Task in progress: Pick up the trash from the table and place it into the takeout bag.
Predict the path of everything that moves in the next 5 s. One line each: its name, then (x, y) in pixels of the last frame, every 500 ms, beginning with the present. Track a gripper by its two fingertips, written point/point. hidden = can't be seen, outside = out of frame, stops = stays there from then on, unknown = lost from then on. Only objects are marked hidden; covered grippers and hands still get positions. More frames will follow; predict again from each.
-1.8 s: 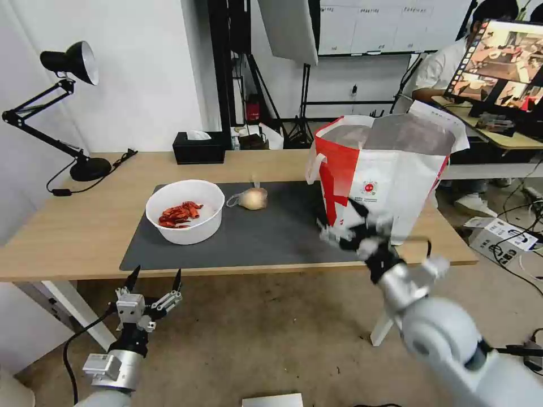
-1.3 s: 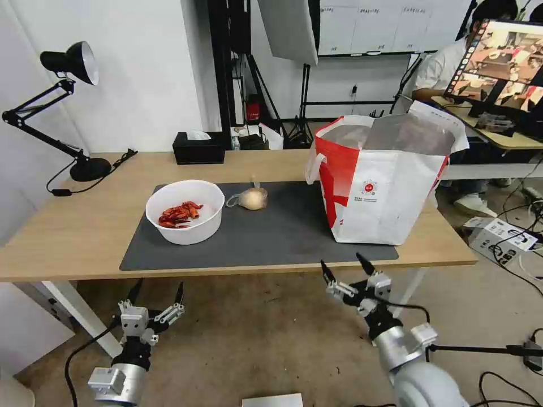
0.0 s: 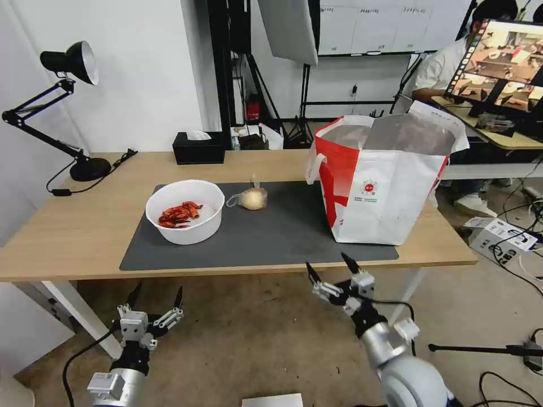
small knotted plastic bag of food scraps: (252, 198) (252, 198) (252, 198) (252, 198) (253, 197) (256, 195) (258, 194) (295, 165) (339, 130) (384, 94) (382, 112)
robot's left gripper: (141, 285)/(182, 288) (138, 283)/(180, 286) (136, 284)/(178, 287) (131, 284)/(173, 286) (127, 285)/(169, 286) (123, 284)/(166, 285) (123, 283)/(166, 285) (122, 282)/(166, 283) (124, 281)/(167, 283) (130, 281)/(173, 284) (135, 281)/(178, 284)
robot's right gripper: (337, 246)/(303, 256) (298, 194)/(264, 208) (274, 173)/(244, 183) (263, 188)/(236, 197) (265, 190)/(238, 199) (263, 192)/(242, 199) (263, 197)/(258, 198) (267, 177)/(266, 177) (308, 121)/(306, 121) (386, 103)/(384, 103) (383, 120)/(374, 121)

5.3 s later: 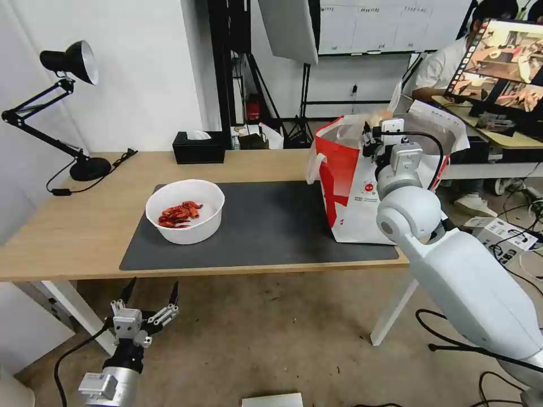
robot's left gripper: (135, 280)/(178, 283) (136, 277)/(179, 282) (138, 277)/(180, 281) (138, 276)/(181, 280) (138, 275)/(180, 279) (137, 272)/(179, 275) (137, 274)/(180, 276) (138, 277)/(181, 281) (138, 281)/(181, 285) (129, 262)/(172, 266) (119, 214)/(160, 216)
robot's right gripper: (387, 122)/(365, 124) (397, 126)/(355, 131) (396, 128)/(354, 133) (403, 122)/(359, 125) (416, 109)/(368, 109) (404, 142)/(356, 147) (398, 212)/(354, 216) (384, 255)/(344, 259) stops

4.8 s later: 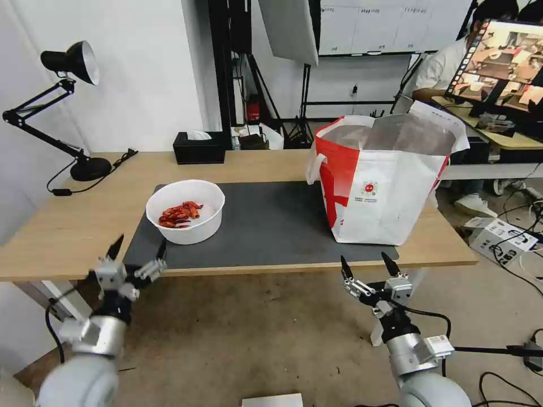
white bowl with red crayfish shells: (185, 211) (185, 211) (185, 211) (185, 211) (185, 211) (185, 211) (186, 215) (199, 195) (231, 158) (274, 114) (319, 108)
robot's left gripper: (121, 233)/(164, 235) (125, 195)/(160, 192) (118, 212)/(150, 201) (132, 216)/(161, 203) (142, 217)/(169, 204) (154, 218)/(168, 211) (159, 218)/(159, 218) (169, 194)/(169, 194) (197, 135)/(197, 135) (246, 103)/(246, 103) (293, 83)/(293, 83)

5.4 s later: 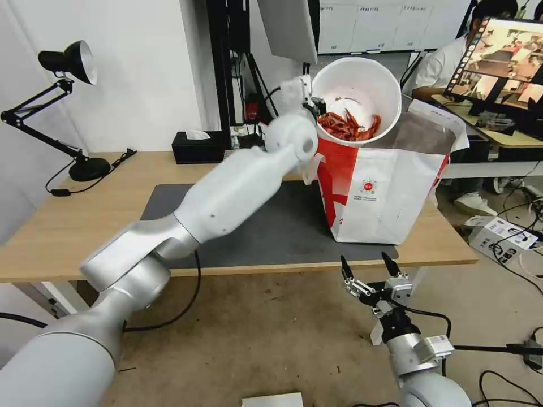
white bowl with red crayfish shells: (356, 103) (370, 107) (383, 126) (380, 152) (367, 176) stops
robot's left gripper: (314, 99)/(314, 99) (329, 96)/(329, 96) (343, 115)/(343, 115) (344, 139)/(344, 139) (344, 150)/(360, 153) (334, 143)/(368, 149) (330, 111)/(369, 118) (275, 118)/(311, 127) (204, 151)/(240, 156) (147, 189)/(185, 192) (119, 246)/(159, 244)

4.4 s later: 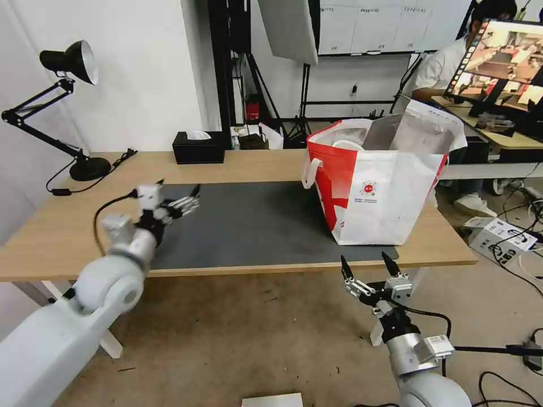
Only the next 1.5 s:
robot's left gripper: (157, 184)/(195, 188) (120, 232)/(161, 231) (117, 261)/(158, 258) (120, 265)/(160, 263)

